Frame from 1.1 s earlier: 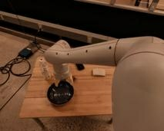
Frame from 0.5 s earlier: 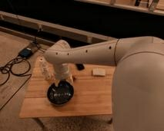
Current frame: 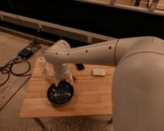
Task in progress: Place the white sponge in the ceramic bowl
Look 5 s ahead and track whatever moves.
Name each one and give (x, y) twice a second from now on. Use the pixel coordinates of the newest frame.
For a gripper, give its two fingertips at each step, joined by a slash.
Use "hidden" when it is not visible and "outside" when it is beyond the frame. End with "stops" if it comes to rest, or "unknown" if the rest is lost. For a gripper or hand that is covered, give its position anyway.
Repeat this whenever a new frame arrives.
robot's right gripper: (57, 86)/(73, 85) (57, 86)/(73, 85) (57, 86)/(73, 85) (60, 85)/(75, 83) (71, 82)/(84, 78) (84, 78)/(95, 73) (91, 76)/(99, 69) (93, 74)/(101, 67) (94, 75)/(101, 68) (95, 76)/(102, 69) (95, 77)/(102, 70)

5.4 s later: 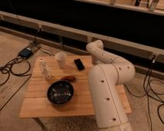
white sponge: hidden hidden hidden (95, 71) (89, 72) (83, 74) (77, 78) (70, 82) (64, 87) (62, 90) (60, 92)
robot's right gripper: (95, 77)/(101, 70) (97, 74)/(99, 72) (95, 70)/(96, 70) (93, 70)/(93, 69) (86, 72)/(86, 71) (81, 74)/(81, 74) (73, 78)/(74, 77) (67, 81)/(67, 81) (62, 87)/(62, 86) (56, 92)/(62, 86) (53, 95)/(65, 83)

